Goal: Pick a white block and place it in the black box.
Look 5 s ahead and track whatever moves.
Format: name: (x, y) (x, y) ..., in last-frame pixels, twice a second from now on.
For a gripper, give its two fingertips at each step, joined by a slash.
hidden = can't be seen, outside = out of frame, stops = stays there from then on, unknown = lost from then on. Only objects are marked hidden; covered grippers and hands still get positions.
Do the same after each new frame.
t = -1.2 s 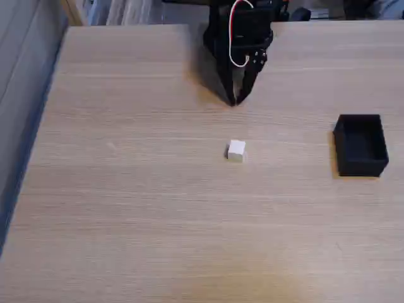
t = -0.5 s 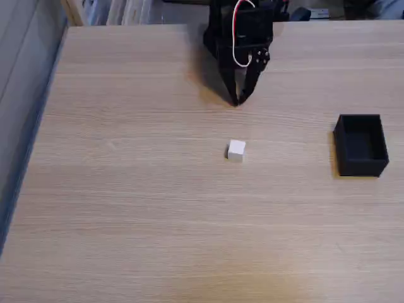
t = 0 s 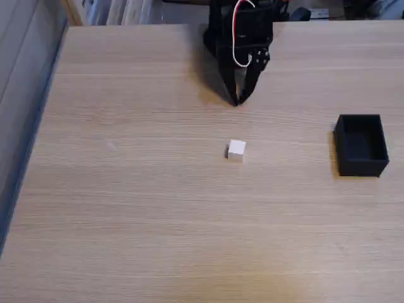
white block: (236, 151) (236, 151) (236, 151) (236, 151) (236, 151) (236, 151) (234, 150) (246, 136) (296, 113) (344, 117) (358, 140)
gripper: (239, 104)/(239, 104) (239, 104)/(239, 104) (242, 101)/(242, 101) (239, 115)/(254, 114) (230, 128)/(253, 129) (227, 147)/(251, 148) (224, 158)/(248, 159) (233, 148)/(243, 147) (292, 115)/(302, 112) (353, 127)/(362, 122) (369, 135)/(379, 128)

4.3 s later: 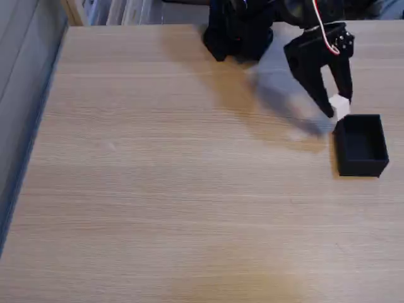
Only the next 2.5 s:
white block: (339, 107) (352, 131) (366, 154) (369, 158) stops
gripper: (334, 117)/(344, 112) (369, 132)/(378, 127) (369, 135)/(387, 123) (305, 128)/(305, 128) (244, 107)/(244, 107) (240, 104)/(240, 104)

